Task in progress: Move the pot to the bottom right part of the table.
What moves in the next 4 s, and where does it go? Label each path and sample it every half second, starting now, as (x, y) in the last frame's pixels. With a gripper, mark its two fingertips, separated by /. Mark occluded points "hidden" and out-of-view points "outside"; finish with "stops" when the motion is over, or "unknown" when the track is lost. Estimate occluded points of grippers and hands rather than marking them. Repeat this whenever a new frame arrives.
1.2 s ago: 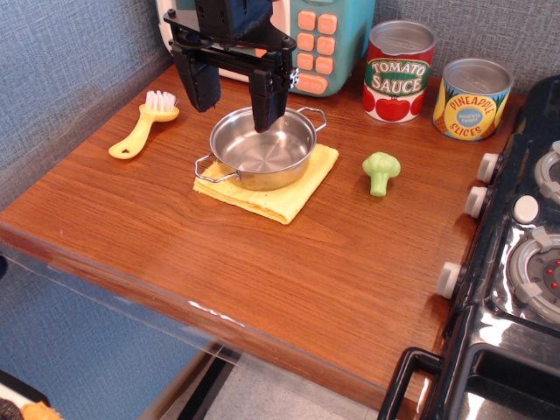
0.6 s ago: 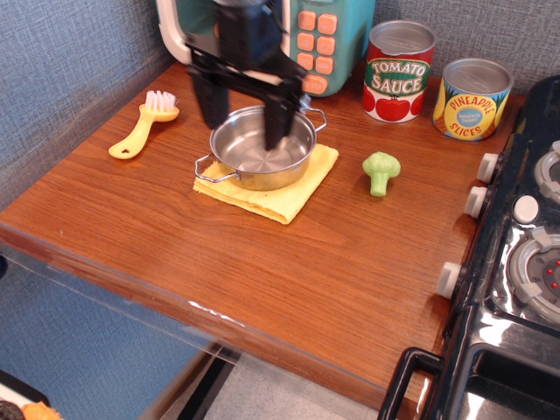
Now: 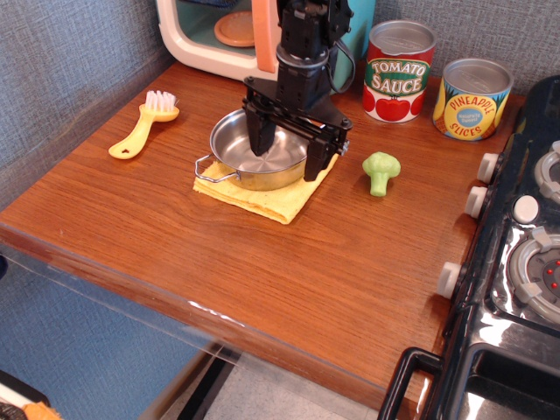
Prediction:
small steel pot: (263, 149) (261, 149) (252, 147) (269, 177) (287, 207) (304, 237) (318, 251) (325, 262) (326, 269)
black robot gripper: (261, 154)/(311, 179) (276, 175)/(308, 190) (283, 172)/(295, 181) (302, 206)/(314, 216) (321, 240)/(334, 250) (340, 273)/(353, 284) (351, 289)/(363, 301) (344, 269)/(374, 291) (301, 200)/(359, 234)

